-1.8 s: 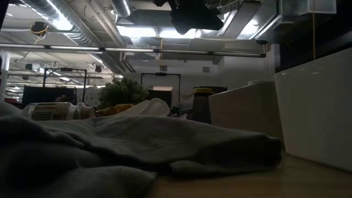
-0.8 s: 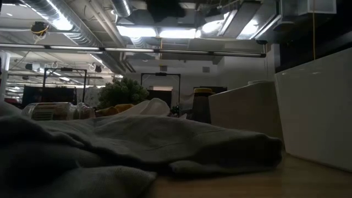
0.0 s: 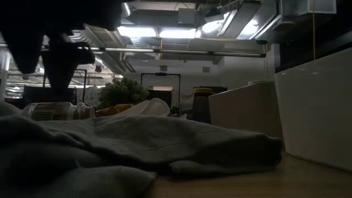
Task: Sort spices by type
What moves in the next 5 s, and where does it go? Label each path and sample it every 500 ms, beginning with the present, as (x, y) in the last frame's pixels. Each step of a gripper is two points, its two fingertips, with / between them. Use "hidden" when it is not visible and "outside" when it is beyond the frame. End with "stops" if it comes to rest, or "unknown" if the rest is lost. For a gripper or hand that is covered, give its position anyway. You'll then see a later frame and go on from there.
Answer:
clear spice jar: (59, 113) (59, 113) (59, 113) (59, 113) (59, 113) (59, 113) (76, 96) (122, 54) (180, 4) (185, 3) (189, 2)
robot's left gripper: (58, 97)/(25, 78) (59, 113)/(27, 101) (70, 110)/(44, 97) (68, 109)/(43, 97) (60, 130)/(30, 128) (57, 132)/(37, 132) (63, 120)/(45, 117) (136, 56)/(126, 35) (190, 11)/outside outside (201, 3)/outside

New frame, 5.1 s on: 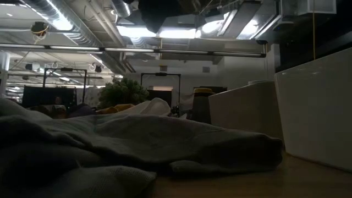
clear spice jar: (190, 2) (194, 1) (198, 1) (200, 1) (201, 2) (201, 3) (202, 2) (215, 3) (274, 7) (321, 8) hidden
robot's left gripper: (200, 7)/outside (202, 3)/outside outside outside (205, 6)/outside (213, 12)/outside (213, 12)/outside (212, 18)/outside (195, 45)/(193, 11) (193, 47)/(189, 14) (193, 47)/(189, 14)
robot's right gripper: outside outside outside outside outside outside outside outside outside/(275, 6) outside outside

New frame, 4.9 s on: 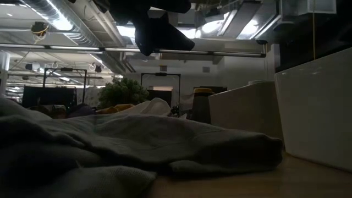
large reddish-brown spice packet: (37, 113) (37, 113) (37, 113) (37, 113) (37, 113) (37, 113) (37, 113) (37, 113) (35, 113) (37, 96) (91, 67)
robot's left gripper: (193, 47)/(189, 14) (193, 47)/(189, 14) (165, 57)/(159, 29) (48, 87)/(27, 78) (44, 85)/(40, 82) (40, 81)/(41, 78) (36, 104)/(36, 110) (32, 116)/(31, 123) (33, 113)/(33, 114) (45, 91)/(45, 91) (108, 62)/(108, 62)

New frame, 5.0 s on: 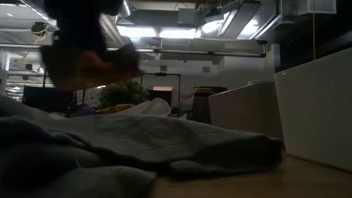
large reddish-brown spice packet: (91, 67) (161, 29) (185, 26) (204, 26) (223, 34) (240, 54) (255, 70) hidden hidden hidden hidden
robot's left gripper: (108, 62)/(108, 62) (175, 21)/(175, 21) outside (204, 8)/(204, 8) (234, 35)/(234, 35) (253, 73)/(253, 73) (254, 74)/(255, 74) (252, 76)/(257, 72) (232, 68)/(236, 64) (154, 54)/(156, 50) (88, 77)/(87, 74)

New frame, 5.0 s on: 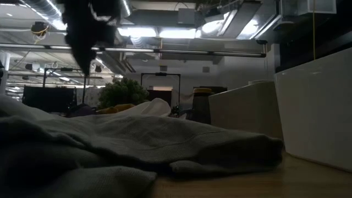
small orange spice packet: hidden hidden hidden hidden hidden hidden hidden (101, 67) (129, 24) (185, 10) (230, 48)
robot's left gripper: (88, 77)/(87, 74) (59, 105)/(57, 106) (71, 104)/(72, 106) (88, 105)/(93, 106) (81, 122)/(87, 123) (80, 126)/(80, 126) (84, 116)/(85, 116) (94, 89)/(94, 89) (136, 28)/(136, 28) (184, 18)/(184, 18) (237, 51)/(237, 51)
robot's right gripper: outside outside outside outside outside outside outside outside outside outside/(299, 14) outside/(302, 22)

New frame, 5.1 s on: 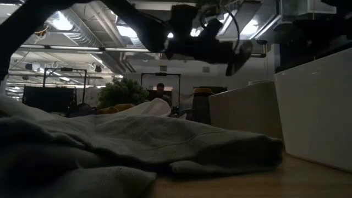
small orange spice packet: (239, 57) (244, 82) hidden hidden hidden hidden hidden hidden hidden hidden hidden
robot's left gripper: (241, 56)/(241, 56) (244, 75)/(245, 75) (243, 71)/(247, 76) (229, 55)/(232, 56) (173, 42)/(171, 38) (115, 43)/(113, 38) (106, 61)/(106, 57) (100, 46)/(100, 41) (98, 52)/(98, 48) (98, 57)/(98, 52) (98, 57)/(98, 53)
robot's right gripper: outside/(299, 23) (306, 10)/(280, 32) (296, 19)/(273, 37) (292, 50)/(273, 63) (294, 57)/(277, 66) (286, 57)/(275, 65) (286, 57)/(275, 66) (286, 56)/(275, 65) (288, 55)/(277, 63) (287, 59)/(277, 67) (285, 56)/(276, 62)

